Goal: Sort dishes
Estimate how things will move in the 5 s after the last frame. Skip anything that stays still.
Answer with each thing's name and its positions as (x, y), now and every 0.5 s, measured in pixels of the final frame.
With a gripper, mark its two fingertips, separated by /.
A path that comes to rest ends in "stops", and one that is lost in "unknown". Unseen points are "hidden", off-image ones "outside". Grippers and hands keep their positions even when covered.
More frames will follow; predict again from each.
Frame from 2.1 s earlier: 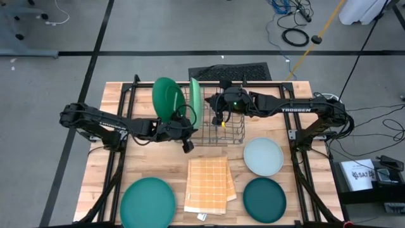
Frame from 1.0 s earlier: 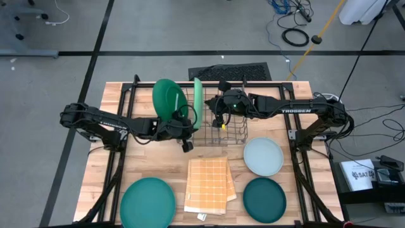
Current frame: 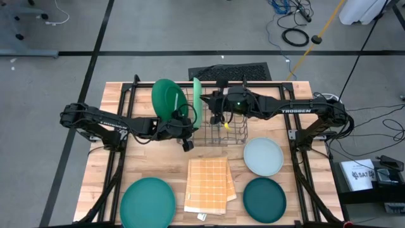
robot's left gripper: (198, 127)/(199, 129) (198, 127)/(199, 129) (198, 127)/(199, 130) (199, 129)/(200, 132) (200, 127)/(201, 132) (201, 125)/(203, 131) (202, 124)/(204, 130) (201, 123)/(203, 129) (198, 116)/(200, 123) (185, 101)/(187, 108) (170, 98)/(172, 104)
robot's right gripper: (200, 96)/(200, 95) (195, 95)/(195, 91) (194, 92)/(195, 87) (193, 93)/(194, 88) (194, 94)/(194, 89) (195, 95)/(195, 90) (195, 95)/(196, 91) (195, 96)/(196, 92) stops

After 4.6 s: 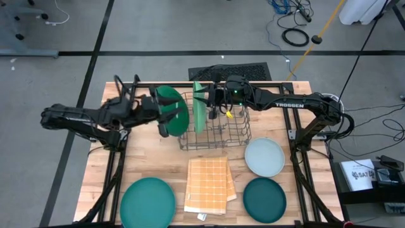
robot's left gripper: (182, 99)/(185, 107) (166, 100)/(169, 106) (152, 108)/(153, 110) (153, 110)/(154, 111) (159, 113)/(159, 114) (164, 113)/(165, 114) (164, 111)/(165, 112) (156, 111)/(157, 113) (150, 110)/(154, 114) (153, 112)/(159, 116) (154, 113)/(158, 116)
robot's right gripper: (195, 98)/(195, 94) (194, 99)/(194, 94) (194, 99)/(194, 94) (191, 101)/(191, 97) (188, 105)/(188, 99) (186, 109)/(186, 101) (186, 108)/(186, 101) (187, 109)/(187, 102) stops

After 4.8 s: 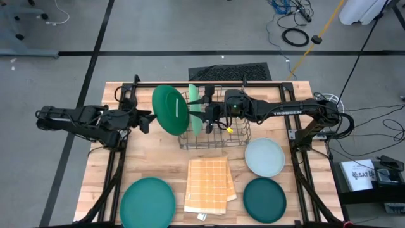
dark green plate: (170, 110) (172, 110) (174, 110) (175, 110) (175, 110) (175, 109) (176, 105) stops
light green plate: (195, 110) (195, 110) (195, 110) (195, 110) (195, 110) (194, 109) (190, 106) stops
wire dish rack: (214, 118) (214, 118) (214, 118) (214, 118) (214, 118) (212, 118) (208, 117) stops
robot's left gripper: (152, 112)/(158, 116) (155, 115)/(158, 118) (159, 112)/(162, 115) (162, 109)/(165, 114) (168, 111)/(171, 116) (172, 111)/(175, 113) (173, 108)/(174, 109) (179, 115)/(179, 115) (182, 117)/(183, 118) (182, 118)/(184, 121) (175, 113)/(177, 115)

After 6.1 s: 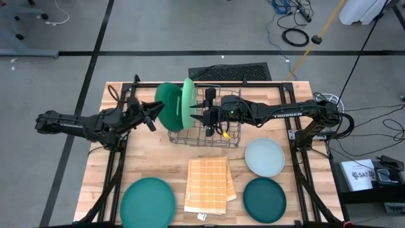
light green plate: (189, 104) (189, 104) (189, 104) (189, 104) (189, 104) (189, 104) (178, 105) stops
robot's left gripper: (163, 102)/(165, 105) (164, 103)/(166, 106) (166, 104)/(168, 107) (169, 106)/(171, 109) (176, 106)/(177, 111) (192, 102)/(195, 106) (175, 97)/(178, 100) (176, 105)/(179, 109) (167, 148)/(168, 153) (162, 170)/(161, 175) (164, 178)/(164, 183)
robot's right gripper: (191, 114)/(190, 107) (194, 106)/(195, 99) (196, 103)/(197, 96) (186, 104)/(187, 97) (184, 106)/(185, 99) (199, 96)/(202, 88) (201, 99)/(204, 91) (202, 104)/(204, 97) (205, 115)/(205, 107) (205, 119)/(205, 111) (206, 121)/(206, 113)

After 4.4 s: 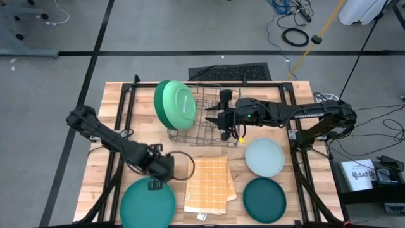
large teal plate: (148, 204) (148, 204) (148, 204) (151, 205) (159, 207) (166, 193) (188, 165) (203, 129) (208, 112) (204, 112) (201, 112)
robot's left gripper: (162, 167)/(162, 172) (165, 177)/(165, 182) (166, 180)/(165, 185) (165, 181)/(164, 186) (164, 182)/(164, 182) (166, 164)/(166, 164) (184, 142)/(184, 142) (198, 102)/(198, 102) (203, 87)/(203, 87) (203, 85)/(202, 85) (209, 85)/(209, 85)
robot's right gripper: (205, 117)/(205, 110) (206, 121)/(206, 113) (206, 121)/(206, 113) (206, 121)/(206, 113) (206, 121)/(206, 113) (206, 119)/(206, 111) (222, 109)/(222, 100) (232, 108)/(233, 99) (230, 120)/(229, 112) (214, 123)/(214, 116) (205, 120)/(206, 113)

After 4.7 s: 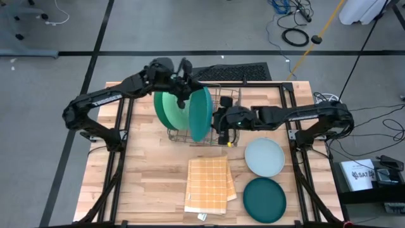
large teal plate: (201, 113) (201, 111) (201, 108) (202, 106) (200, 104) (197, 103) (195, 103) (193, 103) (191, 103) (189, 103) (184, 104)
robot's left gripper: (205, 87)/(205, 87) (213, 80)/(213, 80) (209, 77)/(209, 77) (204, 80)/(204, 80) (202, 79)/(202, 79) (197, 75)/(197, 79) (190, 68)/(190, 76) (193, 73)/(190, 80) (192, 75)/(189, 82) (182, 76)/(180, 84) (172, 67)/(172, 76)
robot's right gripper: (208, 123)/(208, 116) (205, 116)/(206, 109) (208, 115)/(209, 108) (209, 112)/(211, 105) (205, 112)/(207, 105) (202, 109)/(203, 103) stops

